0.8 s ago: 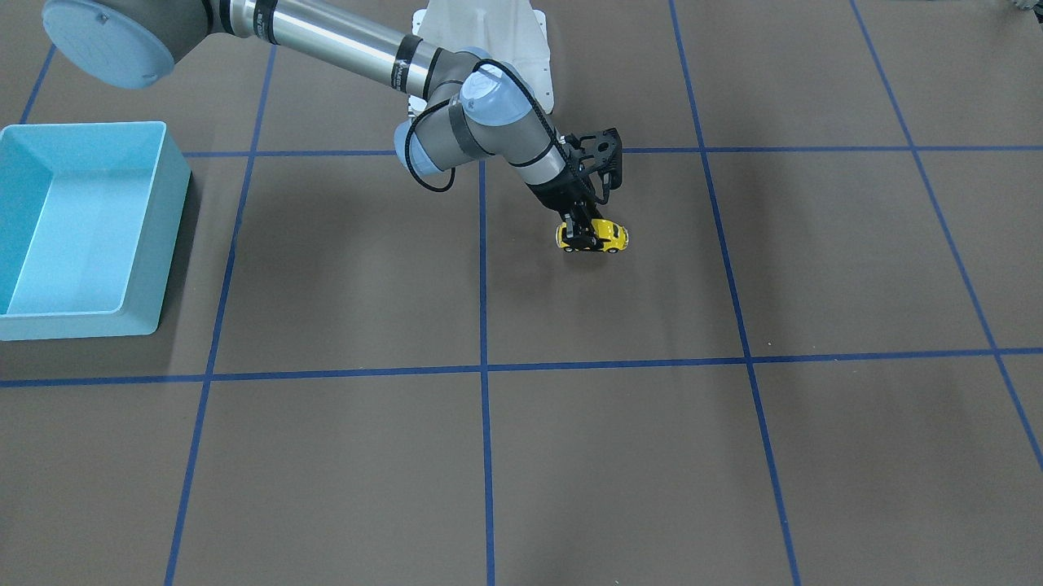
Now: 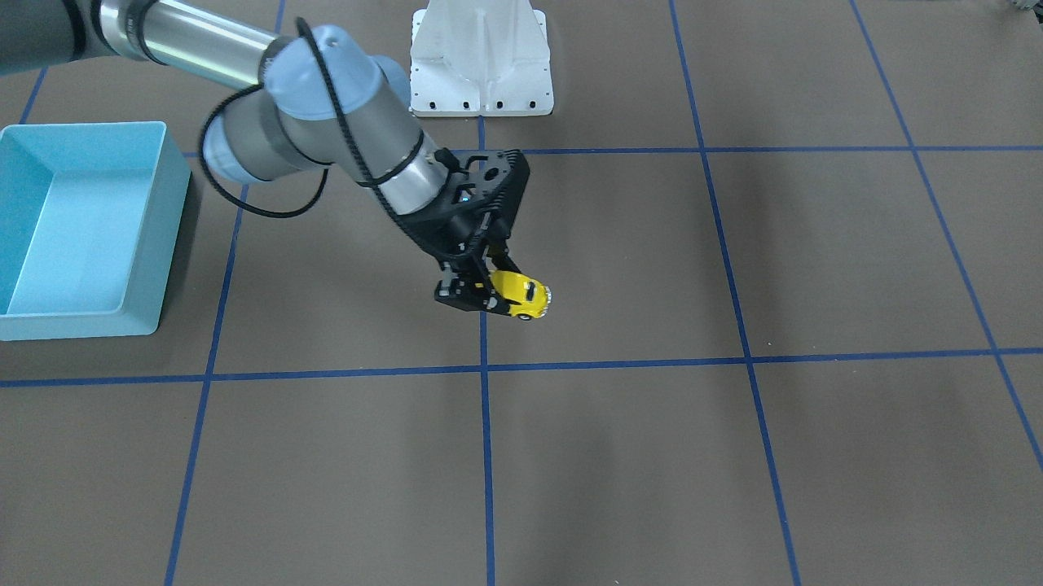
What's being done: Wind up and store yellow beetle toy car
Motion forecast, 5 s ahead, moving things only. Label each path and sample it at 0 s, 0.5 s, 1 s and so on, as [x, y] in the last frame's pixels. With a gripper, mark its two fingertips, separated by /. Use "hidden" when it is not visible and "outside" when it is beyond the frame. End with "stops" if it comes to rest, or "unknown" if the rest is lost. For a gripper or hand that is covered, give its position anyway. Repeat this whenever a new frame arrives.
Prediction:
yellow beetle toy car: [513, 295] [355, 255] [196, 216] [81, 194] [66, 211] [50, 228] [64, 238] [87, 244] [89, 250] [91, 255] [93, 259]
robot's right gripper: [522, 279]/[513, 309] [326, 236]/[311, 266] [174, 204]/[160, 233] [90, 171]/[79, 198] [67, 186]/[57, 211] [60, 214]/[50, 237] [78, 228]/[70, 252] [107, 228]/[101, 253] [106, 207]/[94, 254] [79, 174]/[55, 225] outside

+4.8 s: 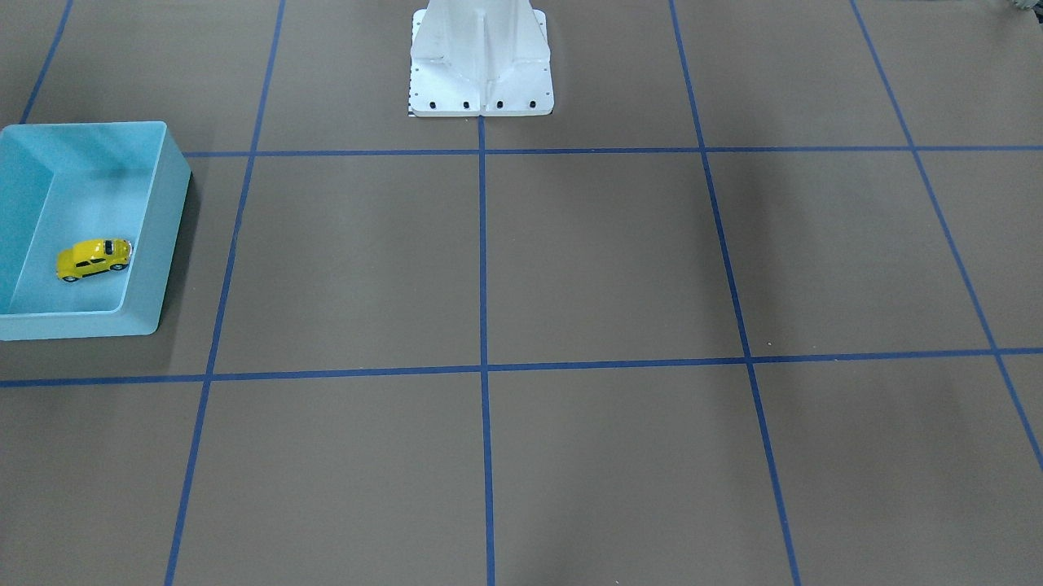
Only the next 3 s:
robot's right gripper: [7, 170]/outside outside outside stops

